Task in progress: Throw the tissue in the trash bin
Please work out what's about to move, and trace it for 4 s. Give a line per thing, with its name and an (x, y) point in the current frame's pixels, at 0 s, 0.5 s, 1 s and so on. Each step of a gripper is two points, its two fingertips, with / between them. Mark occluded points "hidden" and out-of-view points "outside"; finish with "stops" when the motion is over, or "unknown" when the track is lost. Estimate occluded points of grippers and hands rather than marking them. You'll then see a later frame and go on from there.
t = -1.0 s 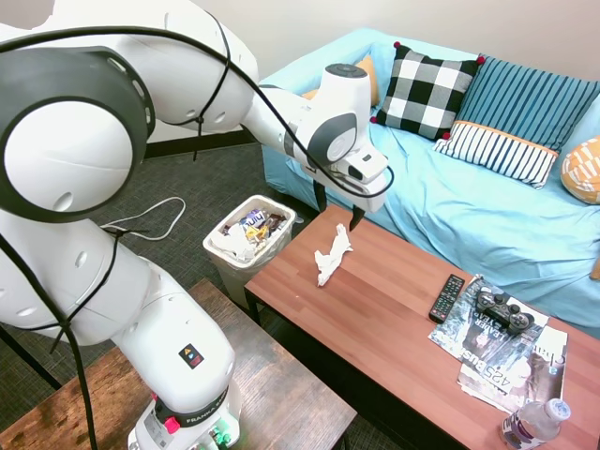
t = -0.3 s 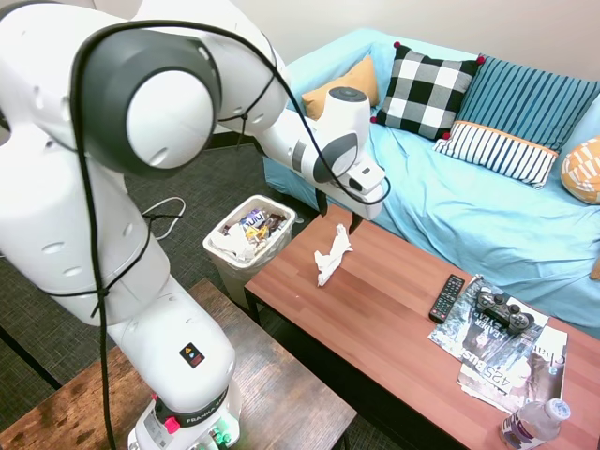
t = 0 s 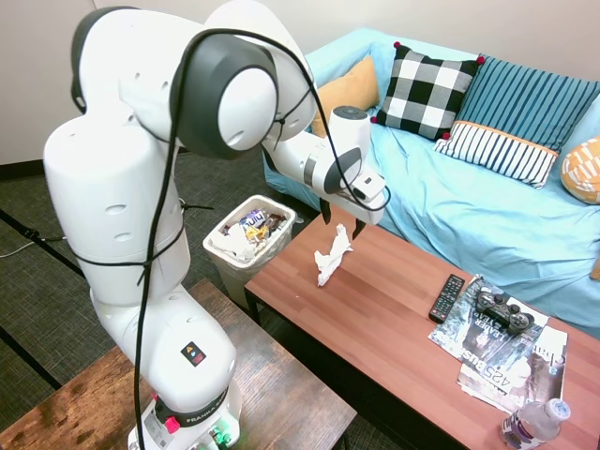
crumpled white tissue: (332, 256) (332, 256) (332, 256) (333, 257) (335, 258) (339, 259) (330, 233) (277, 203) (246, 216)
gripper: (354, 237)/(331, 223) (348, 253)/(326, 241) (344, 260)/(322, 249) (348, 263)/(326, 252) (346, 263)/(333, 256) (343, 258)/(341, 257) (337, 224)/(337, 224) (271, 191)/(271, 191) (252, 209)/(252, 209)

